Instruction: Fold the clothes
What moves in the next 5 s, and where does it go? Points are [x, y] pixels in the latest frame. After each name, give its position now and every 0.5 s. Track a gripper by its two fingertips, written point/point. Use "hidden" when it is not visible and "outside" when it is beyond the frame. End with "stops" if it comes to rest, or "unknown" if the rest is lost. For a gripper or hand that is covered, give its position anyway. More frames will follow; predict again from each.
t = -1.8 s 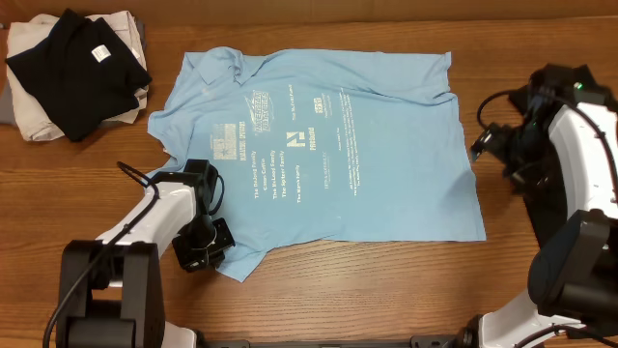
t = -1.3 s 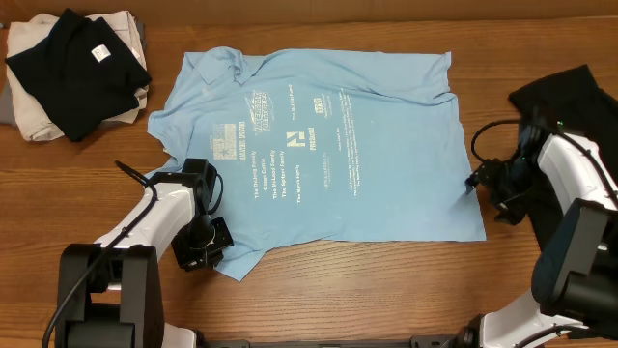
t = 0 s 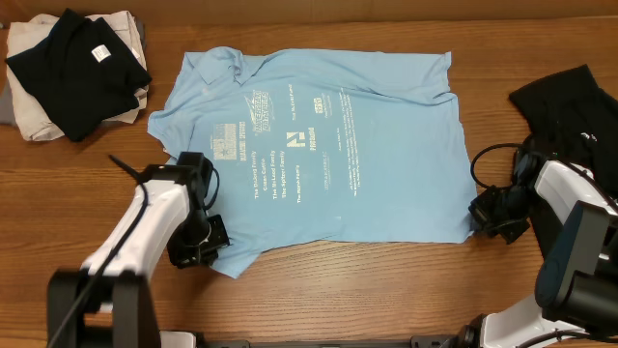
light blue printed T-shirt: [314, 152] [316, 153] [317, 150] [315, 141] [314, 139] [314, 139] [314, 139] [314, 139] [314, 139] [312, 139] [315, 144]
robot's left gripper: [208, 264]/[208, 264] [204, 267]/[204, 266] [194, 245]/[194, 245] [199, 200]/[200, 200] [201, 169]/[201, 169] [204, 160]/[205, 159] [190, 167]/[213, 157] [224, 195]/[225, 195] [227, 208]/[227, 208] [204, 213]/[204, 213] [177, 216]/[177, 216]
robot's right gripper: [476, 232]/[477, 232] [499, 220]/[499, 220] [517, 212]/[517, 212] [522, 168]/[522, 168] [493, 129]/[493, 129] [489, 115]/[491, 117] [475, 102]/[511, 131] [476, 140]/[476, 140] [462, 163]/[462, 163] [461, 173]/[461, 173] [479, 187]/[479, 187]

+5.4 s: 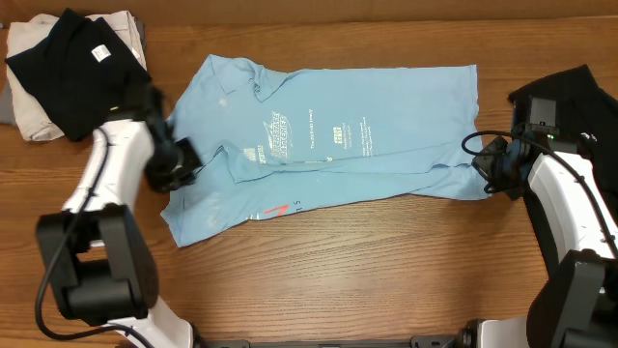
light blue printed T-shirt: [317, 144] [317, 144] [312, 147] [305, 152] [305, 153] [305, 153] [304, 155] [302, 157] [301, 161] [303, 167] [303, 167]
robot's left gripper: [198, 181]/[199, 181] [233, 195]/[233, 195] [222, 205]/[222, 205] [199, 214]/[199, 214] [197, 219]/[197, 219] [191, 229]/[191, 229] [193, 206]/[193, 206] [211, 225]/[211, 225] [194, 244]/[194, 244] [179, 240]/[179, 239] [124, 154]/[166, 124]
robot's right gripper: [489, 172]/[489, 172] [479, 172]/[479, 172] [471, 183]/[471, 183] [472, 192]/[472, 192] [476, 209]/[476, 209] [485, 212]/[485, 212] [464, 177]/[464, 177] [453, 189]/[453, 189] [460, 199]/[460, 199] [495, 197]/[501, 203] [505, 91]/[541, 124]

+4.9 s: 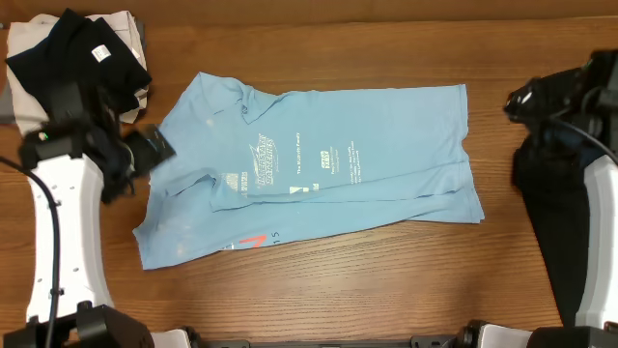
robot's left gripper: [127, 177]/[167, 144] [174, 119]/[206, 101] [198, 116]/[221, 104] [207, 106]/[227, 96] [213, 106]/[233, 97] [210, 107]/[228, 98] [210, 108]/[227, 99] [215, 109]/[232, 101] [210, 109]/[226, 100] [208, 104]/[224, 95] [206, 112]/[221, 104]
robot's right gripper: [507, 96]/[544, 130] [468, 107]/[506, 134] [464, 119]/[501, 145] [462, 122]/[498, 148] stops

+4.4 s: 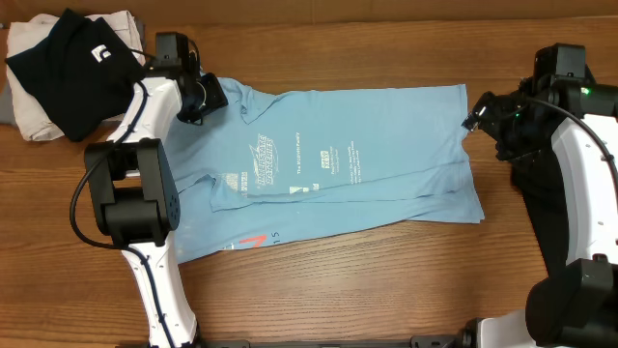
robot's left gripper: [209, 107]/[224, 98] [207, 112]/[222, 104] [205, 113]/[219, 105] [208, 109]/[217, 104] [212, 107]/[212, 107] [211, 108]/[214, 107] [211, 103]/[211, 103] [215, 109]/[226, 104] [228, 110]/[248, 101] [226, 102]/[245, 95] [235, 102]/[253, 91]
robot's right gripper: [463, 126]/[500, 152] [463, 125]/[500, 152] [463, 126]/[500, 152] [463, 126]/[500, 152] [463, 123]/[500, 150] [463, 122]/[500, 149] [463, 122]/[500, 149] [463, 122]/[500, 148] [465, 105]/[503, 132] [461, 105]/[497, 130] [460, 102]/[496, 128]

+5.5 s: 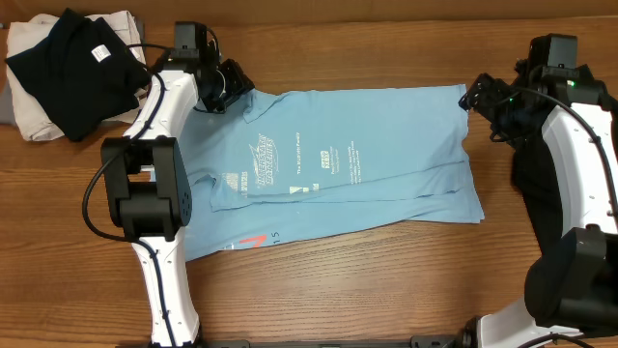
robot's left gripper: [239, 95]/[252, 85] [246, 93]/[257, 84] [250, 92]/[250, 92] [249, 96]/[249, 96] [249, 99]/[249, 99] [249, 99]/[249, 99] [249, 99]/[249, 99] [249, 99]/[249, 99] [244, 104]/[244, 104] [227, 102]/[227, 102] [196, 128]/[196, 128]
robot's right gripper: [460, 104]/[496, 129] [460, 104]/[495, 129] [452, 69]/[485, 89] [443, 78]/[477, 94] [449, 78]/[479, 90] [448, 91]/[474, 102] [454, 89]/[471, 96] [454, 91]/[467, 96] [464, 91]/[465, 91] [476, 80]/[476, 81] [486, 104]/[486, 104]

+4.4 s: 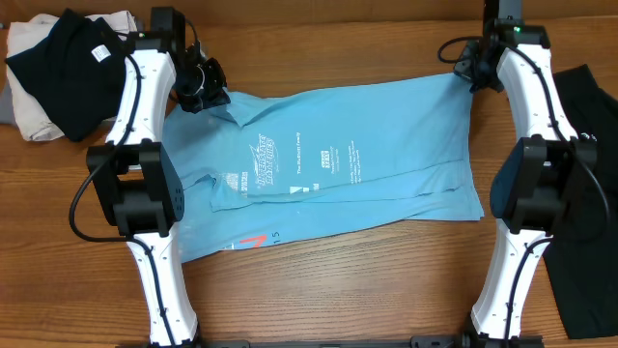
light blue printed T-shirt: [306, 164] [305, 173] [305, 182] [304, 191] [303, 194] [302, 197] stops
robot's left gripper: [228, 100]/[228, 100] [204, 127]/[205, 127] [186, 132]/[186, 132] [188, 177]/[188, 177] [169, 205]/[170, 205] [173, 226]/[199, 213] [176, 172]/[196, 162] [228, 187]/[239, 182] [227, 203]/[227, 203] [208, 216]/[208, 216] [195, 227]/[195, 226]
robot's right gripper: [474, 79]/[474, 79] [483, 96]/[483, 97] [500, 113]/[500, 113] [492, 129]/[493, 129] [490, 152]/[490, 152] [469, 155]/[484, 163] [450, 130]/[490, 151] [436, 145]/[473, 164] [439, 177]/[447, 181] [454, 189]/[454, 189] [447, 192]/[479, 205]

